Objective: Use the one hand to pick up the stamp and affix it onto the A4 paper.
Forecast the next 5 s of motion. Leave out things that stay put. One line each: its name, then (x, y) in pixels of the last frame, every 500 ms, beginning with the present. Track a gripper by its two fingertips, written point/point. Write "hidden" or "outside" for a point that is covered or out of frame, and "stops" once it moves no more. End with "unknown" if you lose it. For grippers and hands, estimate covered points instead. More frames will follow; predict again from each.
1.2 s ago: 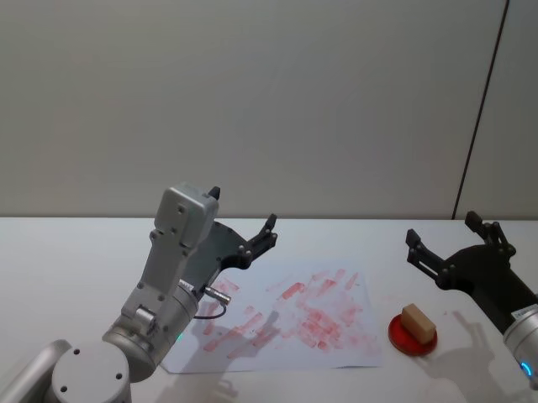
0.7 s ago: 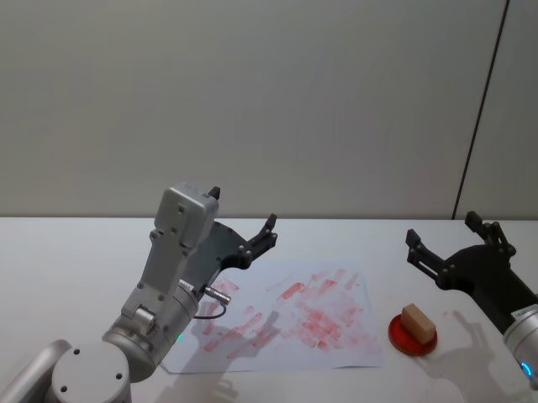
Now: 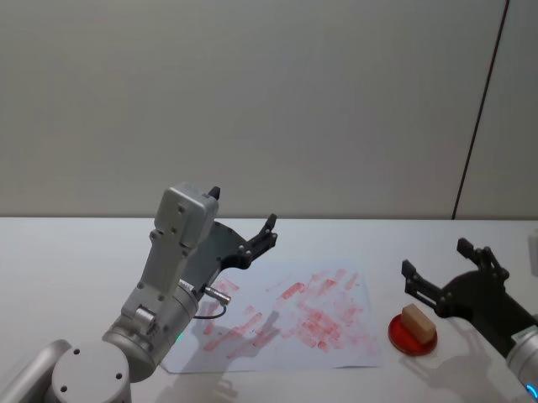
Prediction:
wooden block stamp: (418, 324) (418, 324) (418, 324) (418, 323) (418, 321) (418, 319) (401, 295) (371, 290) (357, 316) (355, 339) (354, 345)
robot's right gripper: (408, 267)/(460, 246) (411, 303)/(459, 279) (408, 325)/(453, 300) (404, 332)/(446, 308) (406, 324)/(429, 312) (410, 317)/(420, 312) (395, 291)/(404, 285) (362, 289)/(371, 282) (349, 319)/(358, 311) (348, 341)/(356, 333) (347, 348)/(355, 340)

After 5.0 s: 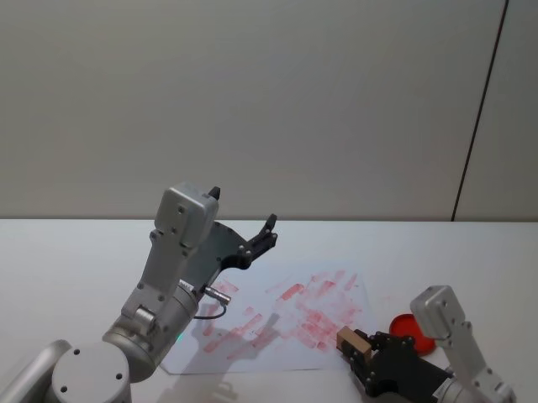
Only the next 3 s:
wooden block stamp: (354, 345) (358, 337) (388, 291) (411, 303) (417, 318) (419, 325) (418, 325)
robot's right gripper: (347, 348)/(355, 340) (351, 336)/(359, 328) (381, 292)/(391, 286) (404, 302)/(414, 296) (411, 318)/(421, 312) (401, 325)/(428, 309) (390, 299)/(435, 274)

